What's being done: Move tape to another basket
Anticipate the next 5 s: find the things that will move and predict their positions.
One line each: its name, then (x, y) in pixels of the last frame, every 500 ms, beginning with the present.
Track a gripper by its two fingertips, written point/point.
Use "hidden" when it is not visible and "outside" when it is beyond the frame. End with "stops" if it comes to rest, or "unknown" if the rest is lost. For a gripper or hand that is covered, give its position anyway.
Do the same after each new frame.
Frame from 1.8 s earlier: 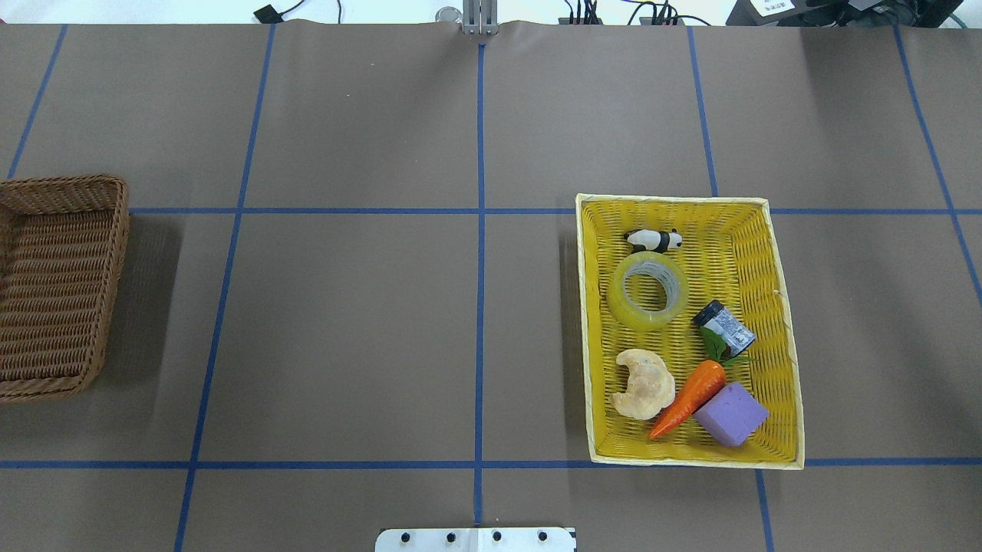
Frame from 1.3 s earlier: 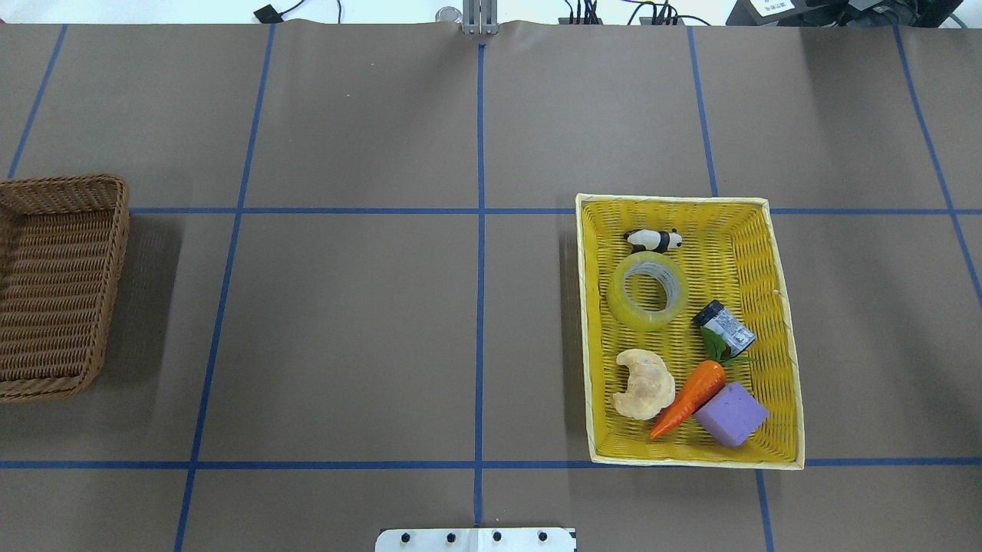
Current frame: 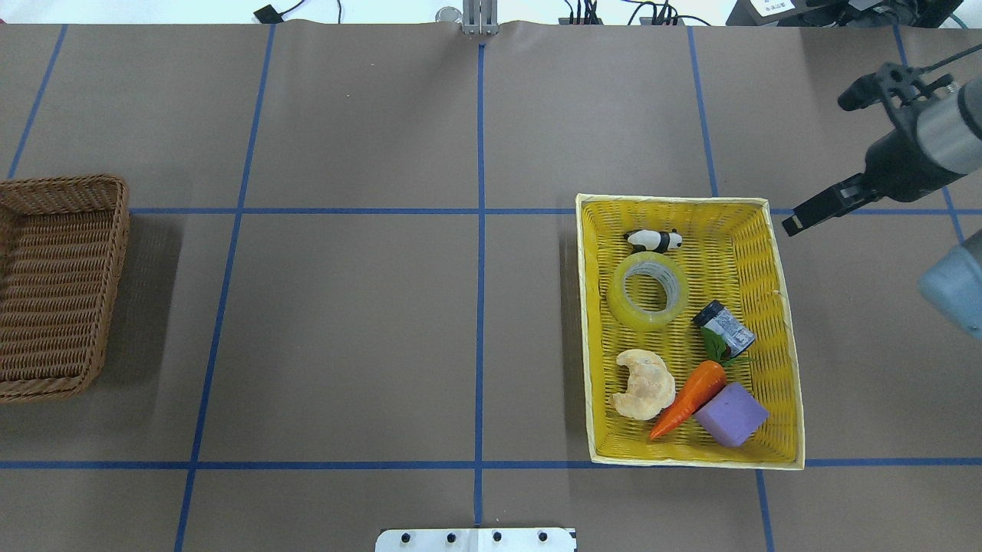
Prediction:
yellow tape roll: (648, 290) (648, 290) (648, 290) (648, 290) (648, 282) (649, 245) (623, 237) (617, 282) (642, 317) (699, 317) (725, 237)
robot's left gripper: outside outside outside outside outside outside outside (24, 186)/(74, 180) (79, 194)/(129, 184) (145, 201)/(196, 186) (251, 200)/(304, 174)
robot's right gripper: (790, 230)/(835, 211) (675, 275)/(720, 251) (657, 291)/(701, 267) (654, 290)/(694, 269) (665, 278)/(676, 273) (667, 241)/(678, 238) (622, 245)/(632, 243) (617, 280)/(624, 279) (637, 312)/(639, 308) (683, 316)/(678, 314) (685, 227)/(676, 232)

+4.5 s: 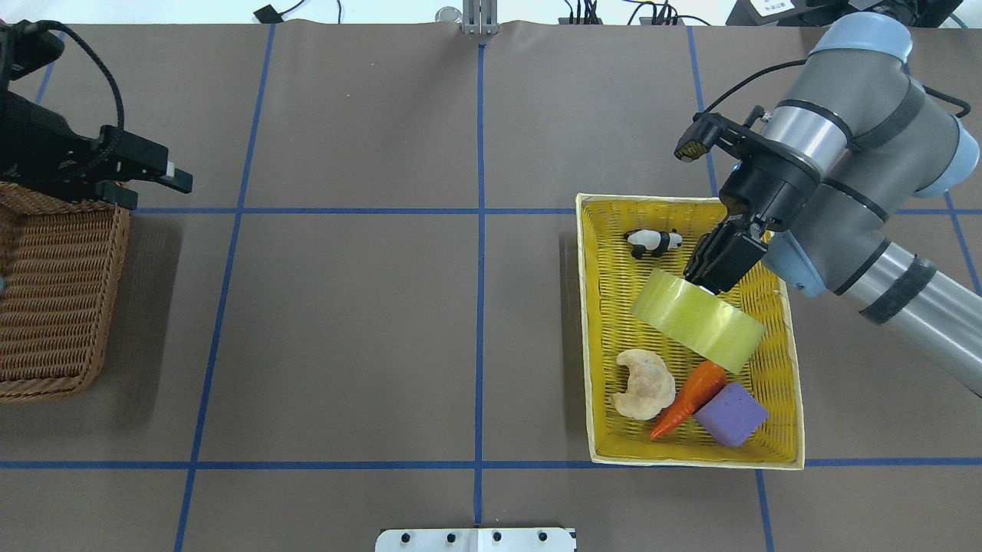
yellow tape roll: (698, 320) (724, 241) (664, 178) (592, 117) (530, 94) (485, 94) (468, 106) (453, 118) (451, 115) (427, 127) (371, 149)
robot's left gripper: (140, 201)/(190, 186) (245, 202)/(298, 176) (343, 171)/(388, 129) (397, 128)/(418, 60) (430, 109)/(435, 28) (438, 109)/(439, 25) (445, 110)/(445, 30) (456, 94)/(456, 46) (456, 82)/(456, 62) (437, 94)/(436, 75) (372, 123)/(369, 106)
robot's right gripper: (680, 318)/(675, 316) (688, 231)/(679, 236) (631, 173)/(625, 182) (577, 145)/(574, 157) (516, 126)/(514, 139) (469, 126)/(469, 139) (449, 134)/(450, 147) (442, 146)/(443, 159) (434, 141)/(436, 161) (448, 113)/(452, 171) (506, 109)/(504, 165)

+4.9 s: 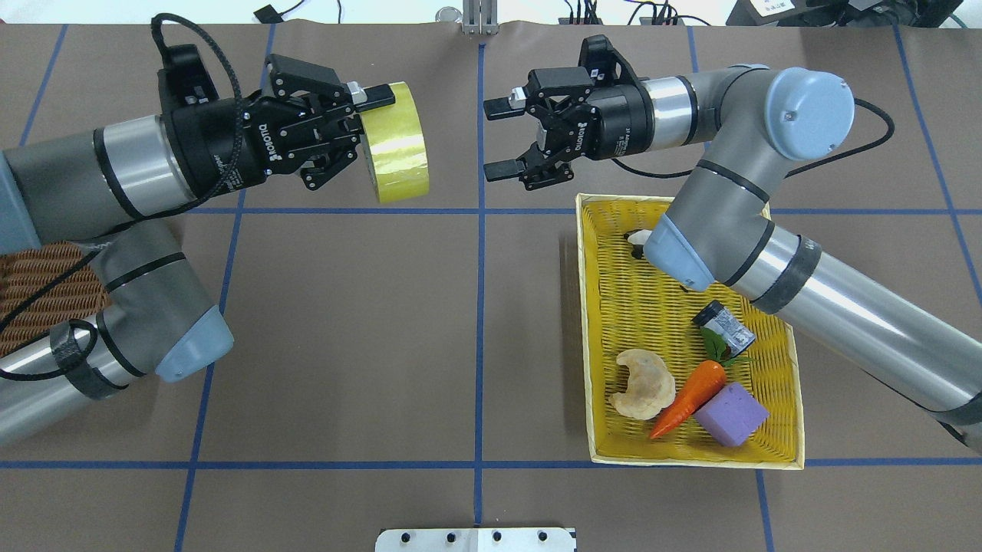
yellow tape roll: (394, 143) (276, 166) (124, 155) (37, 197) (4, 217) (2, 240) (20, 262) (36, 287) (50, 308) stops
robot's left gripper: (387, 116)/(385, 99) (282, 149)/(281, 136) (131, 138)/(134, 129) (32, 183)/(40, 179) outside/(6, 203) outside/(3, 224) (34, 247)/(47, 243) (72, 283)/(86, 280) (76, 297)/(93, 294) (34, 296)/(96, 286) outside/(32, 271)
robot's right gripper: (491, 112)/(491, 169) (561, 104)/(562, 154) (642, 104)/(645, 143) (712, 119)/(722, 147) (783, 129)/(804, 146) (834, 131)/(867, 144) (850, 140)/(894, 143) (847, 151)/(894, 148) (841, 152)/(889, 148) stops

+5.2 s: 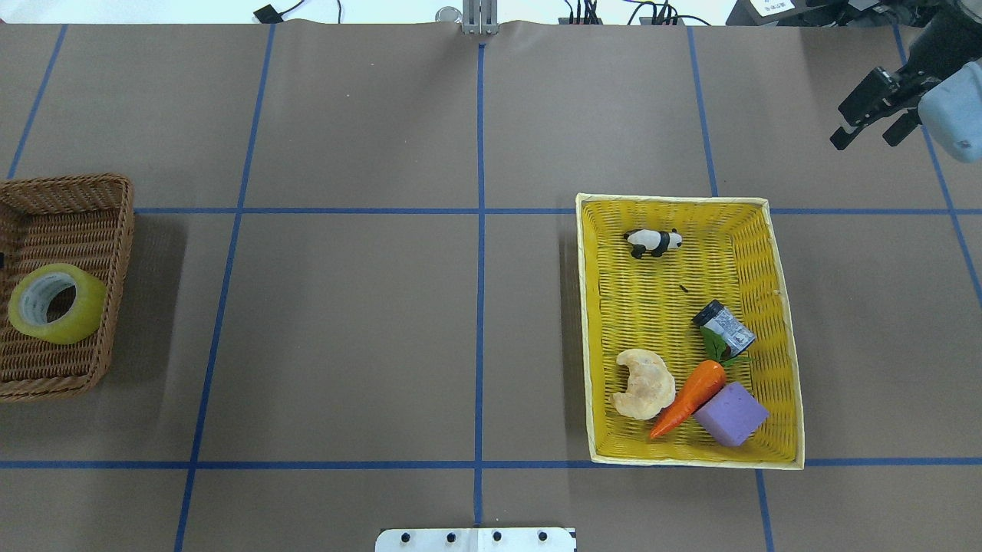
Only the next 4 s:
robot's left gripper: outside/(2, 262) outside outside outside outside outside stops
robot's right gripper: (838, 147)/(887, 143) (849, 138)/(903, 127) (893, 179)/(948, 167) (955, 219)/outside outside outside outside stops

